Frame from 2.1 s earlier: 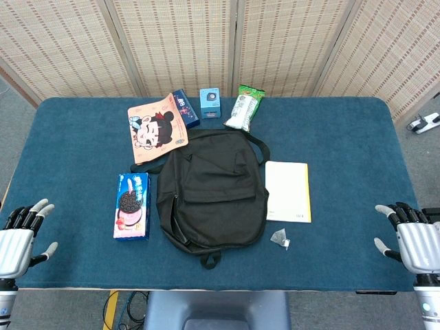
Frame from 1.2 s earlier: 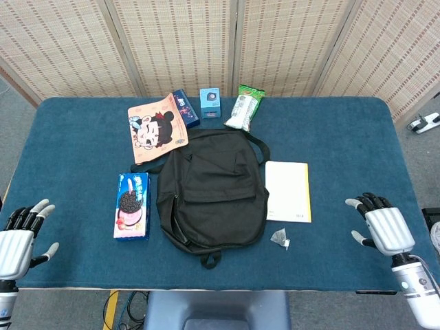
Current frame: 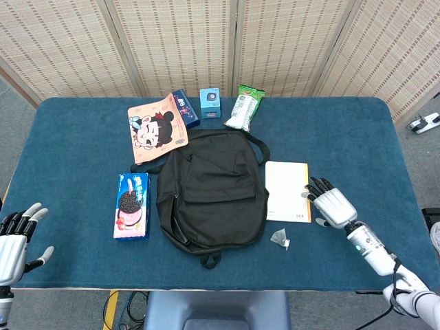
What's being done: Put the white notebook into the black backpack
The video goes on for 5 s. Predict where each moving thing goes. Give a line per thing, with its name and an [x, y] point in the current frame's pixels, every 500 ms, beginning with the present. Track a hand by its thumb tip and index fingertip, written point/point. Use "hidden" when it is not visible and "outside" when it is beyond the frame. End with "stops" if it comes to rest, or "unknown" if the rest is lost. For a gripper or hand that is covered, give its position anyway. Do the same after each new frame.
white notebook: [287, 192] [287, 192] [287, 191] [284, 189] [279, 183] [276, 180] [277, 179] [279, 178] [287, 175] [301, 170] [319, 161]
left robot hand: [52, 247]/[47, 210] [53, 248]/[47, 210] [53, 249]/[47, 211] [51, 250]/[46, 212] [51, 250]/[45, 212] [53, 250]/[47, 212] [53, 250]/[47, 213] [53, 249]/[48, 211] [64, 240]/[63, 202] [94, 229]/[101, 193] [134, 232]/[150, 200]
right robot hand: [316, 220]/[302, 195] [311, 221]/[295, 197] [310, 220]/[293, 197] [305, 218]/[287, 194] [296, 213]/[279, 189] [286, 208]/[271, 187] [280, 205]/[269, 187] [280, 203]/[274, 189] [290, 196]/[286, 184] [313, 179]/[312, 168] [336, 168]/[336, 157]

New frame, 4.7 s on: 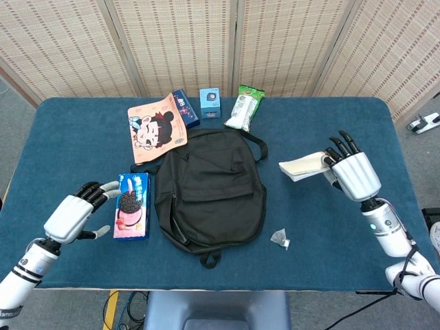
white notebook: [308, 166] [326, 157] [332, 155] [332, 157] [331, 158] [330, 159] [332, 159] [330, 158] [309, 165] [264, 185] [230, 206]
left robot hand: [109, 227]/[120, 192] [151, 236]/[170, 205] [178, 239]/[200, 210] [185, 240]/[208, 211] [189, 240]/[211, 212] [194, 236]/[212, 211] [198, 228]/[206, 215] [195, 212]/[199, 206] [186, 190]/[186, 180] [182, 174]/[181, 163] [180, 165]/[178, 153]
right robot hand: [324, 172]/[323, 161] [344, 166]/[345, 154] [351, 164]/[352, 152] [351, 166]/[351, 154] [349, 167]/[350, 155] [349, 167]/[349, 156] [351, 169]/[352, 158] [350, 168]/[351, 158] [333, 178]/[334, 166] [290, 197]/[288, 185] [250, 213]/[245, 202]

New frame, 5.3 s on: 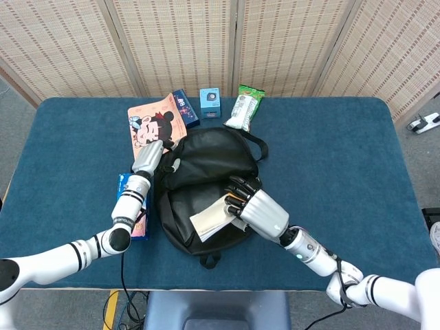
white notebook: [217, 216] [211, 220] [207, 209] [204, 201] [203, 198] [203, 197] [203, 197] [203, 197] hidden hidden hidden
left robot hand: [179, 160]/[176, 147] [176, 160]/[173, 148] [174, 162]/[170, 149] [173, 163]/[170, 151] [172, 165]/[168, 153] [170, 170]/[167, 158] [173, 188]/[172, 175] [176, 212]/[180, 197] [156, 204]/[161, 173] [91, 194]/[88, 162] [64, 223]/[59, 191]
right robot hand: [232, 220]/[226, 210] [229, 230]/[220, 220] [226, 219]/[219, 209] [222, 212]/[215, 202] [219, 211]/[208, 195] [223, 214]/[201, 188] [253, 212]/[229, 178] [294, 204]/[277, 162] [323, 205]/[313, 166] [342, 214]/[338, 188] [361, 220]/[358, 194]

